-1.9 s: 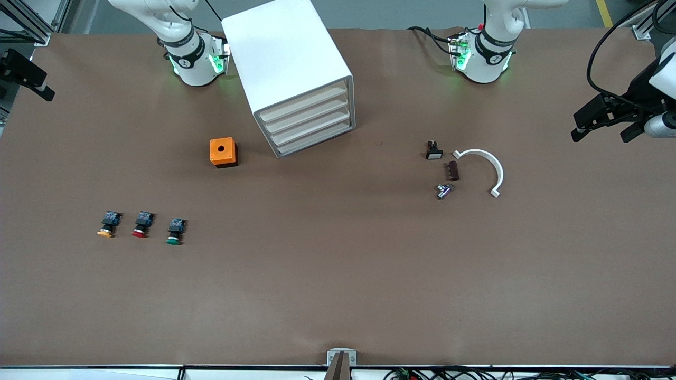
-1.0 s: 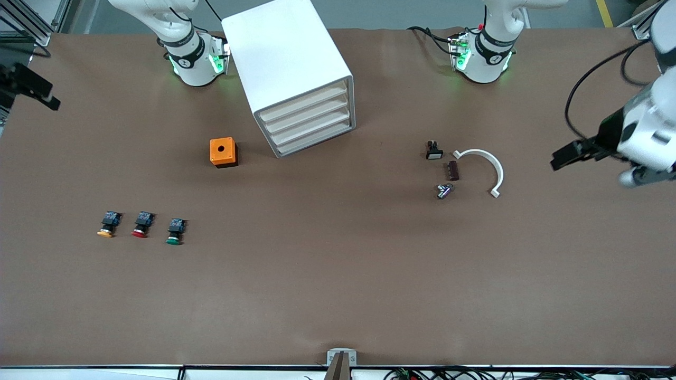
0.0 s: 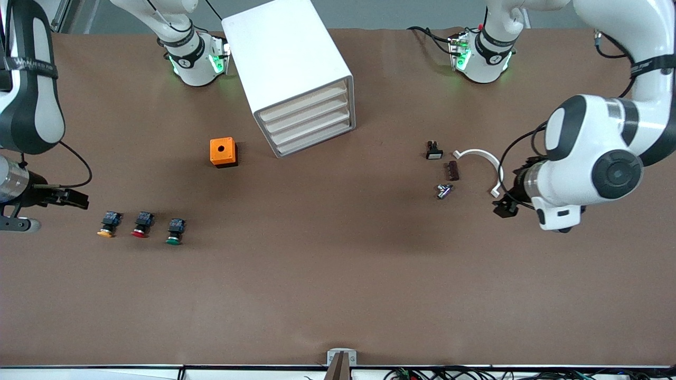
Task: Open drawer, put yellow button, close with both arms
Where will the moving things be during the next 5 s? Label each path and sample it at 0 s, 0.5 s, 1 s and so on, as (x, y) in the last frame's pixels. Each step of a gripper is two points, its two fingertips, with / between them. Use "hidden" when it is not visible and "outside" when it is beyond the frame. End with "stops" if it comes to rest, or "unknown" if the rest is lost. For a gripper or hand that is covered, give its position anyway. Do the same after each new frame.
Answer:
yellow push button: (109, 224) (109, 224) (109, 224) (109, 224) (109, 224) (109, 224) (109, 224) (107, 222) (102, 219) (99, 212) (129, 194)
robot's left gripper: (497, 204)/(516, 175) (449, 179)/(460, 148) (411, 149)/(420, 121) (377, 129)/(383, 103) (358, 116)/(361, 98) (352, 116)/(354, 106) (343, 123)/(344, 112) (329, 109)/(330, 98) (322, 91)/(322, 81) (321, 81)/(321, 80) (325, 87)/(325, 85)
robot's right gripper: (45, 200)/(83, 203) (58, 221)/(90, 223) (81, 225)/(109, 225) (87, 217)/(114, 219) (90, 217)/(116, 219) (89, 219)/(115, 221) (93, 220)/(116, 222) (102, 221)/(113, 222) (103, 211)/(114, 211) (90, 207)/(102, 208) (127, 184)/(139, 188)

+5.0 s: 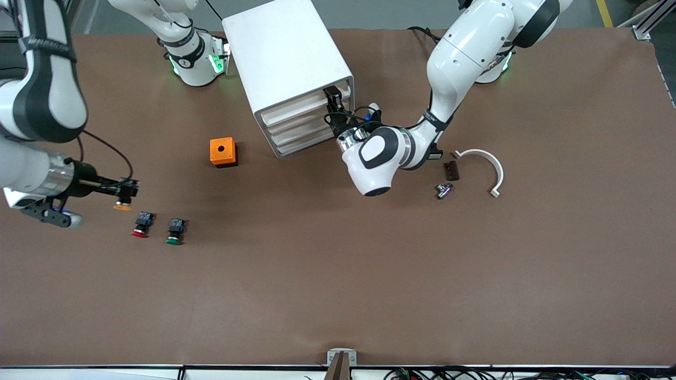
yellow push button: (126, 196) (182, 169) (241, 145) (289, 127) (321, 118) (333, 118) stops
white drawer: (289, 68) (299, 89) (308, 107) (311, 114) stops
robot's left gripper: (324, 86)/(324, 84) (334, 104)/(334, 102) (343, 120)/(343, 118) (349, 132)/(349, 129) (351, 144)/(353, 130) (355, 155)/(365, 129) (372, 168)/(387, 140) (376, 186)/(395, 158) (366, 198)/(387, 174) (354, 200)/(378, 179) (336, 186)/(362, 168)
robot's right gripper: (123, 186)/(135, 190) (178, 157)/(190, 165) (239, 133)/(250, 142) (293, 114)/(304, 124) (320, 111)/(330, 120) (332, 112)/(342, 120) (330, 111)/(345, 126) (310, 118)/(336, 137) (265, 141)/(297, 156) (198, 174)/(233, 184) (136, 162)/(176, 167)

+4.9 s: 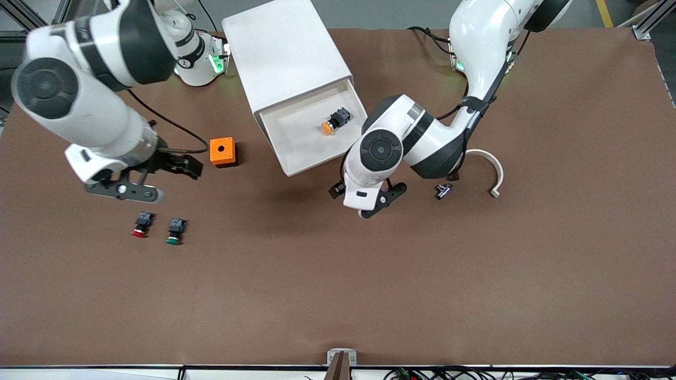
white drawer: (313, 117) (311, 115) (306, 105) (299, 88) (293, 75) (288, 64) (285, 57) stops
robot's left gripper: (339, 189)/(365, 171) (327, 174)/(354, 158) (319, 160)/(346, 144) (309, 140)/(335, 125) (303, 128)/(328, 112) (301, 121)/(325, 104) (303, 120)/(326, 103) (318, 144)/(340, 123) (372, 182)/(395, 158) (445, 164)/(476, 143) (519, 136)/(556, 123)
robot's right gripper: (152, 166)/(191, 172) (77, 158)/(119, 160) (52, 143)/(95, 147) (39, 137)/(83, 141) (47, 113)/(91, 115) (27, 110)/(70, 115) (21, 109)/(63, 115) (16, 107)/(57, 114) (21, 100)/(62, 106) (22, 101)/(63, 106) (12, 99)/(54, 105)

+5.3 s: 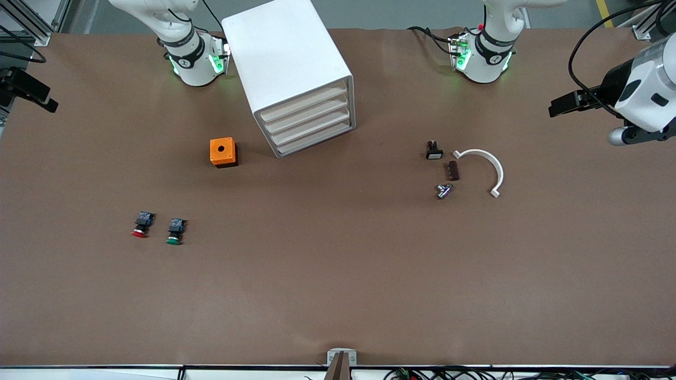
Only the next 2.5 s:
robot's left gripper: (550, 113)/(591, 105) (563, 129)/(603, 126) (582, 137)/(623, 135) (583, 121)/(626, 121) (565, 116)/(610, 116) (568, 116)/(612, 116)

